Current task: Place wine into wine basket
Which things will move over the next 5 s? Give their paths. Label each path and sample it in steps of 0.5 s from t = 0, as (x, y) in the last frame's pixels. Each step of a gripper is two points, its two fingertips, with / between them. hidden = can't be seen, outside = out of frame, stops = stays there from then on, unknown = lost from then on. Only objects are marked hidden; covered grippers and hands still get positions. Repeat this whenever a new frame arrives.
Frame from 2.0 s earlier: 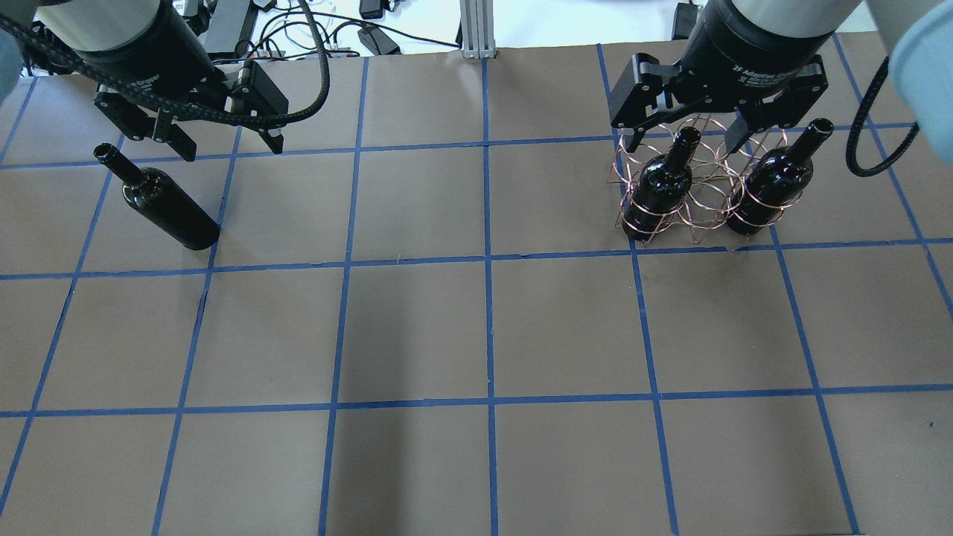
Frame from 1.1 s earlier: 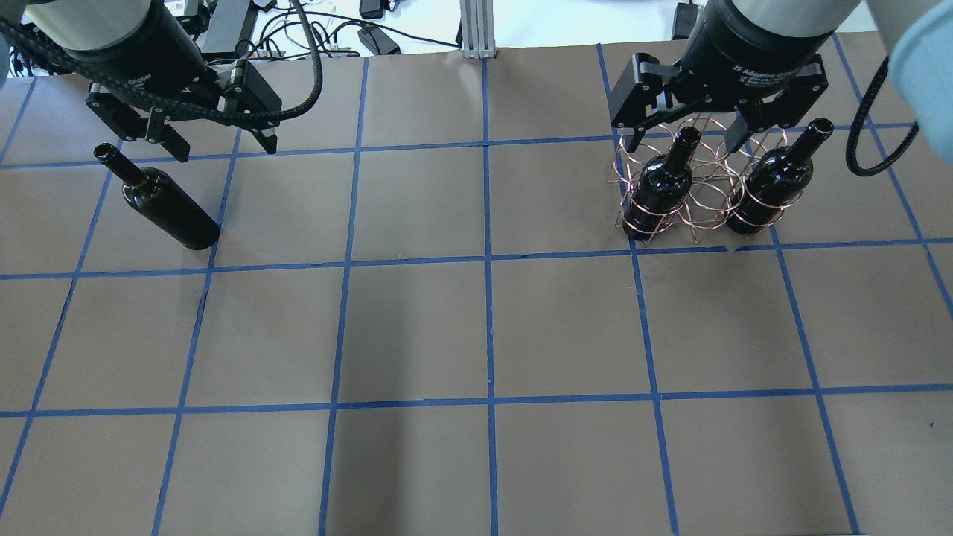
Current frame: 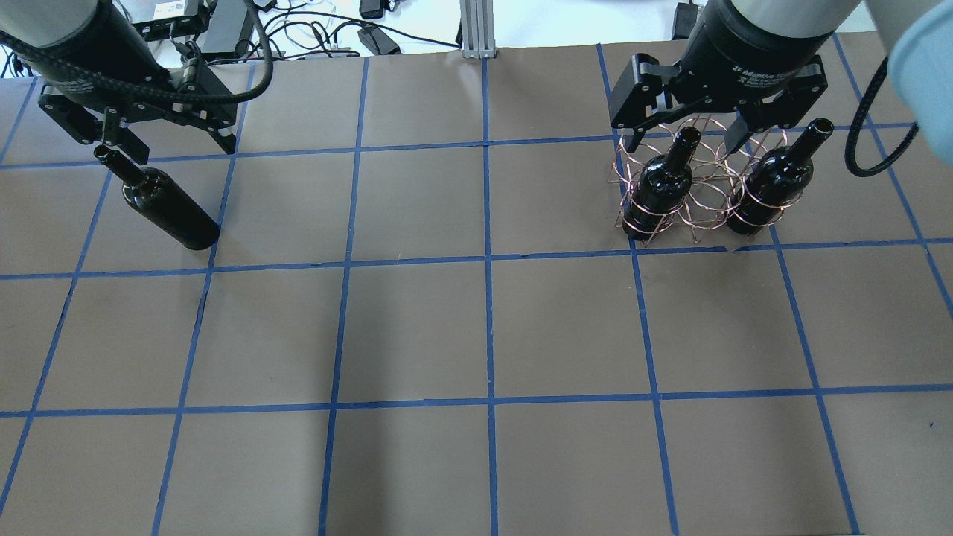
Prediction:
dark wine bottle: (167, 204) (167, 204) (167, 204) (167, 204) (167, 204) (167, 204) (167, 204) (167, 204) (163, 198) (185, 177) (267, 166)
robot's left gripper: (148, 157)/(228, 148) (42, 145)/(118, 142) (46, 132)/(112, 129) (95, 140)/(151, 134) (101, 159)/(155, 153) (103, 174)/(148, 170) (103, 177)/(145, 173) (111, 179)/(142, 176) (117, 179)/(137, 177) (132, 153)/(154, 151) (228, 137)/(251, 136)

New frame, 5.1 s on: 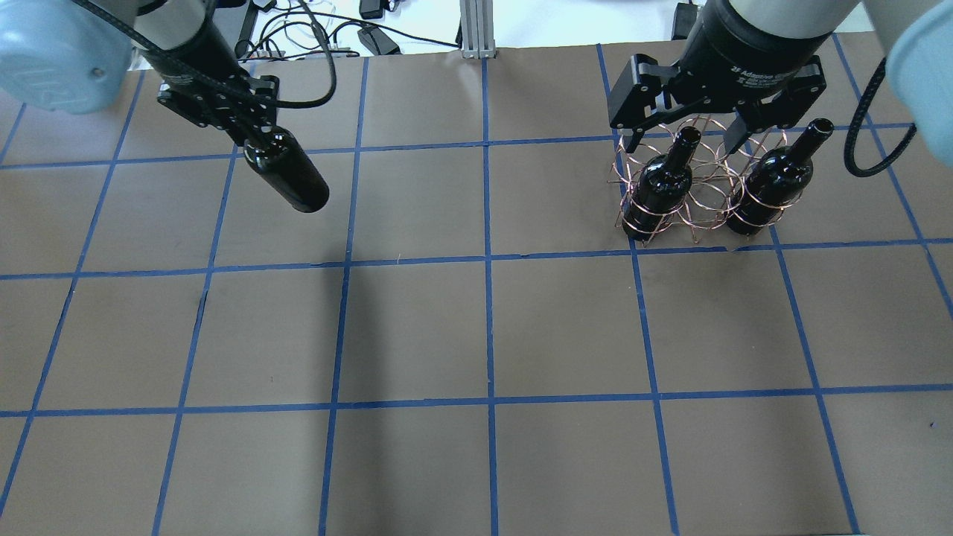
dark wine bottle: (281, 165) (369, 227) (417, 279) (442, 312) (453, 328) (456, 333) stops
robot's left gripper: (245, 141)/(268, 140) (345, 203)/(369, 204) (395, 258)/(420, 260) (423, 293)/(448, 296) (429, 308)/(453, 310) (433, 312)/(457, 314) (433, 313)/(458, 315) (404, 283)/(475, 290) (301, 174)/(377, 167) (181, 144)/(255, 128) (142, 157)/(219, 141)
robot's right gripper: (631, 143)/(724, 143) (631, 142)/(724, 143) (631, 142)/(724, 143) (631, 142)/(724, 143) (631, 142)/(724, 143) (631, 142)/(724, 143) (631, 143)/(724, 144) (632, 143)/(724, 143) (632, 143)/(724, 144) (625, 146)/(718, 146) (556, 176)/(646, 176)

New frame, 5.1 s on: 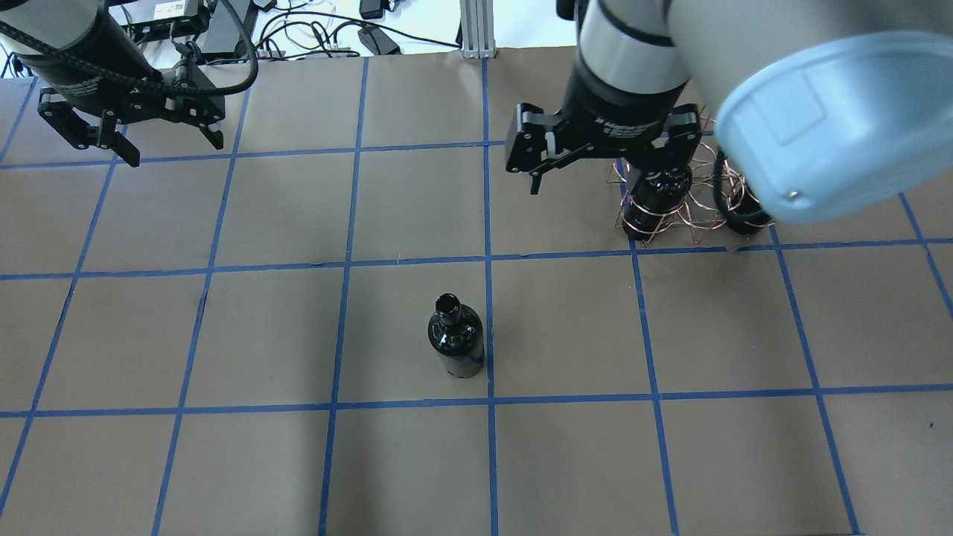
dark wine bottle: (456, 337) (456, 337) (456, 337) (456, 337) (456, 337) (456, 337) (523, 315) (596, 291) (664, 255) (725, 199) (733, 157)
robot's left gripper: (140, 159)/(217, 142) (130, 164)/(209, 147) (125, 163)/(205, 146) (123, 164)/(206, 147) (121, 164)/(204, 147) (121, 167)/(204, 150) (117, 171)/(201, 153) (114, 173)/(198, 155) (114, 174)/(198, 156) (123, 175)/(206, 157) (163, 174)/(246, 162)
robot's right gripper: (538, 182)/(628, 183) (411, 229)/(493, 230) (403, 291)/(478, 289) (412, 308)/(481, 310) (424, 312)/(475, 313) (441, 312)/(465, 313) (451, 291)/(476, 292) (556, 249)/(582, 248) (691, 219)/(717, 212) (743, 157)/(769, 148) (750, 102)/(776, 94)

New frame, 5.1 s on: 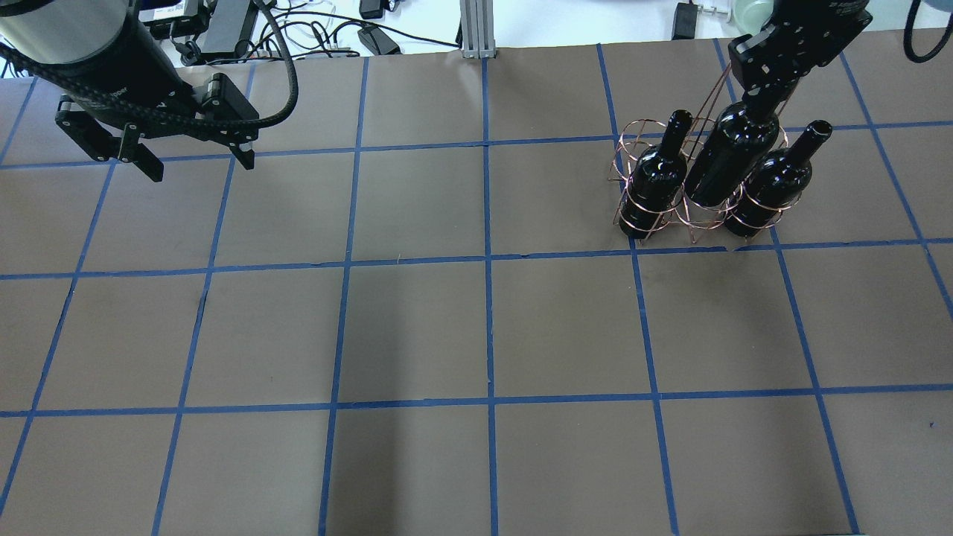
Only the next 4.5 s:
dark wine bottle: (734, 150) (740, 155) (730, 166) (721, 177) (717, 185) stops
robot's right gripper: (754, 100)/(780, 91) (764, 103)/(788, 95) (755, 112)/(778, 105) (738, 132)/(760, 125) (733, 140)/(755, 133) (729, 116)/(798, 95) (705, 122)/(786, 107) (647, 144)/(735, 141) stops

